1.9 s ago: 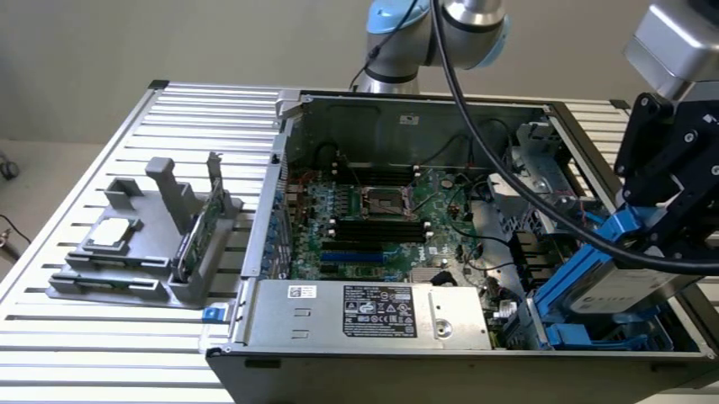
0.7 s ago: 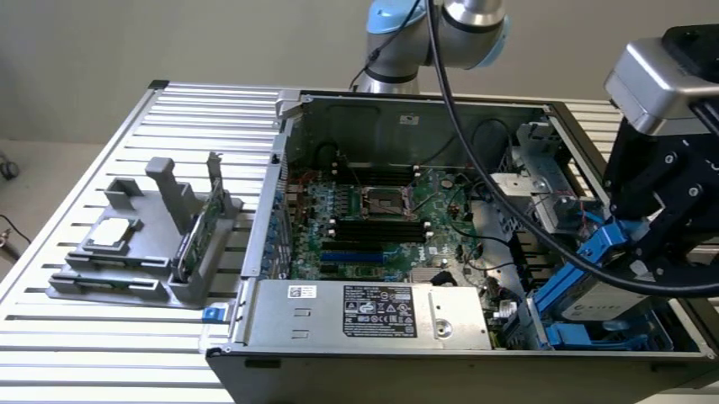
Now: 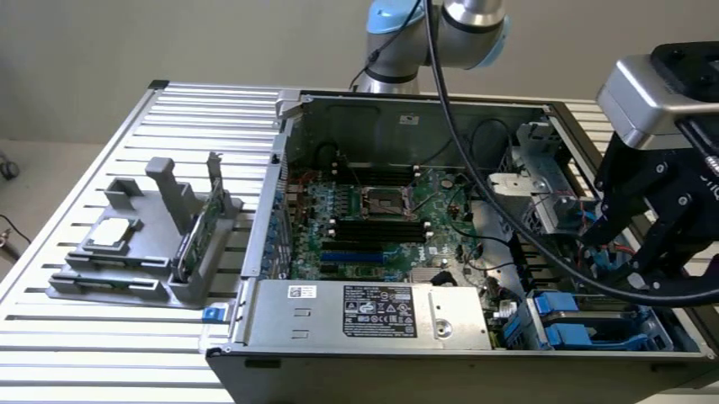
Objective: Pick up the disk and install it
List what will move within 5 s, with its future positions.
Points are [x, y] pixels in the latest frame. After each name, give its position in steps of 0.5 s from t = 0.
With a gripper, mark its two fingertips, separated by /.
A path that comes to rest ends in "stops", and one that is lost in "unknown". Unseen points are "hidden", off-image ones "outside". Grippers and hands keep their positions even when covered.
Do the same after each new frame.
gripper: [593, 249]/[613, 291] [589, 254]/[608, 295] [594, 258]/[613, 298] [600, 258]/[619, 299] [600, 258]/[620, 299] [600, 258]/[620, 299] [599, 259]/[619, 299] [596, 264]/[615, 304] [597, 274]/[610, 304] [597, 281]/[610, 308] [597, 290]/[605, 308]

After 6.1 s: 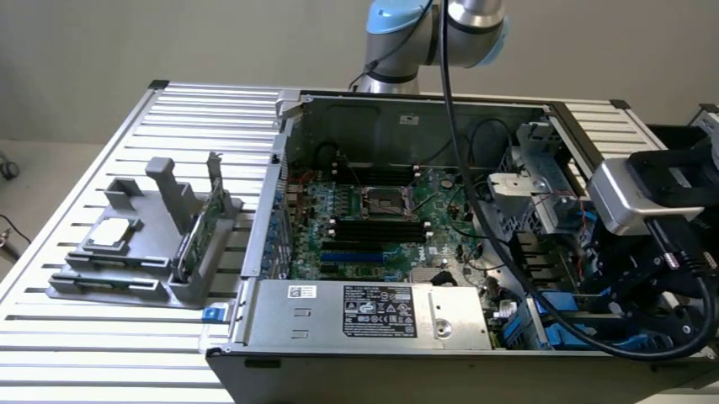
gripper: [591, 295]/[598, 313] [588, 295]/[596, 314] [586, 292]/[594, 310] [584, 290]/[592, 307] [581, 292]/[588, 309] [583, 288]/[590, 306] [591, 280]/[599, 297] [598, 273]/[606, 291] stops

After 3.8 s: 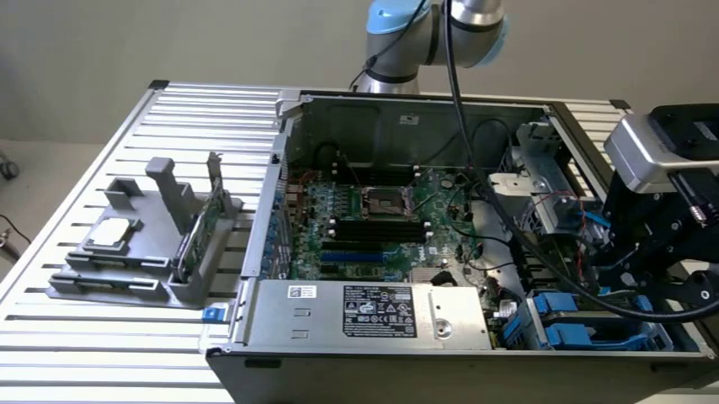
gripper: [601, 269]/[609, 287] [601, 269]/[609, 287] [601, 269]/[609, 287] [601, 269]/[609, 287] [601, 269]/[609, 287] [602, 268]/[610, 287] [605, 266]/[612, 284] [609, 263]/[615, 281] [613, 260]/[618, 278] [617, 257]/[621, 275] [622, 254]/[624, 272]

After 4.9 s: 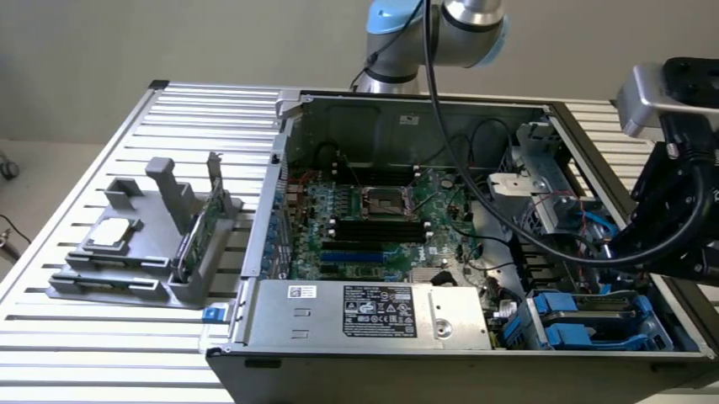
gripper: [621, 255]/[623, 273] [625, 252]/[627, 269] [630, 249]/[630, 266] [635, 246]/[634, 263] [639, 244]/[637, 260] [644, 242]/[640, 258] [648, 244]/[643, 259] [652, 246]/[645, 260] [655, 248]/[646, 262] [658, 252]/[647, 265] [660, 256]/[647, 267]

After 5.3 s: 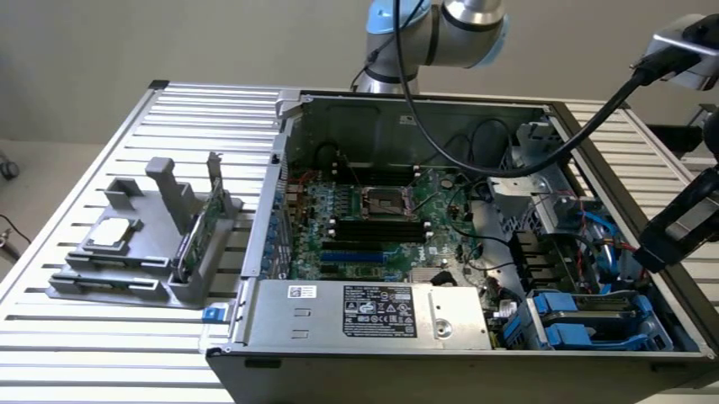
gripper: [660, 258]/[646, 268] [657, 260]/[644, 270] [665, 262]/[652, 272] [670, 263]/[657, 273] [669, 266]/[655, 275] [669, 270]/[654, 278] [669, 274]/[652, 280] [669, 278]/[651, 283] [669, 282]/[650, 286] [669, 286]/[649, 289] [669, 288]/[649, 290]

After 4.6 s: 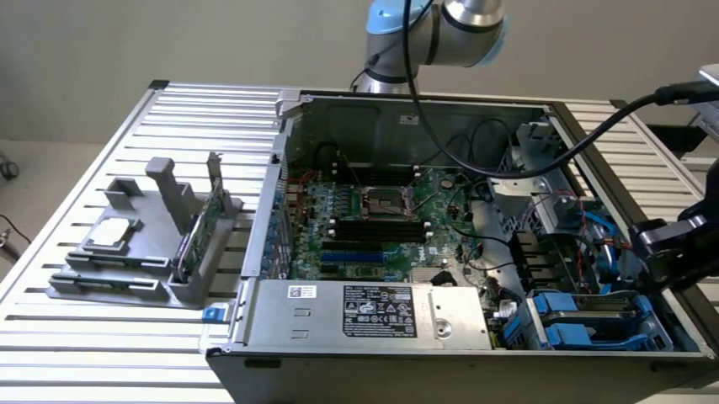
gripper: [669, 287]/[649, 289] [670, 289]/[649, 290] [669, 286]/[648, 286] [667, 281]/[645, 280] [665, 275]/[643, 274] [663, 274]/[641, 272] [663, 274]/[641, 271] [665, 276]/[642, 272] [665, 278]/[643, 274] [658, 276]/[635, 271] [658, 277]/[635, 272]

